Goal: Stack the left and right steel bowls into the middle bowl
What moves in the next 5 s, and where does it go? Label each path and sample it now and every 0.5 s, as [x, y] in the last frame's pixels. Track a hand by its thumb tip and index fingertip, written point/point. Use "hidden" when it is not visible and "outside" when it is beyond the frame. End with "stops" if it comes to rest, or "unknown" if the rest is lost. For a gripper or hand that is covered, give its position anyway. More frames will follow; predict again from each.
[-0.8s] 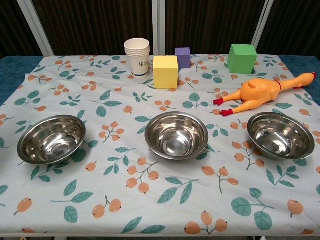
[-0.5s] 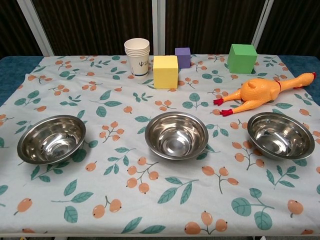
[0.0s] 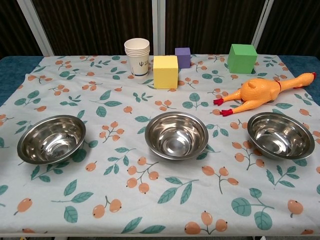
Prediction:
steel bowl: [281, 136] [281, 136] [281, 136] [276, 132] [274, 127] [259, 113] [214, 102] [181, 120] [176, 135] stops
right robot hand: outside [309, 161]/[301, 134] [301, 165]/[295, 141] [286, 161]/[285, 146] [276, 154]/[283, 146] [257, 140]/[270, 135] [216, 131]/[228, 124] [195, 147]/[190, 130] [218, 132]/[191, 96] [255, 64]/[246, 25] [275, 40]/[271, 2]

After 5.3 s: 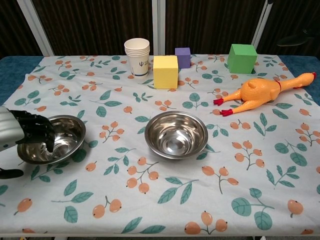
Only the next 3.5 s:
steel bowl: [52, 140] [54, 138] [66, 138] [70, 136] [102, 114] [170, 121] [181, 129] [178, 133]
left robot hand: [22, 173]/[50, 151] [37, 164]/[47, 152] [44, 158]/[44, 150] [47, 157]/[46, 150] [83, 136]/[79, 130] [146, 143]/[145, 134] [151, 138]/[168, 122] [80, 121]/[107, 91]
right robot hand: [278, 43]/[270, 4] [279, 48]/[271, 11] [287, 48]/[280, 8] [293, 46]/[287, 5] [308, 19]/[307, 0] outside outside outside

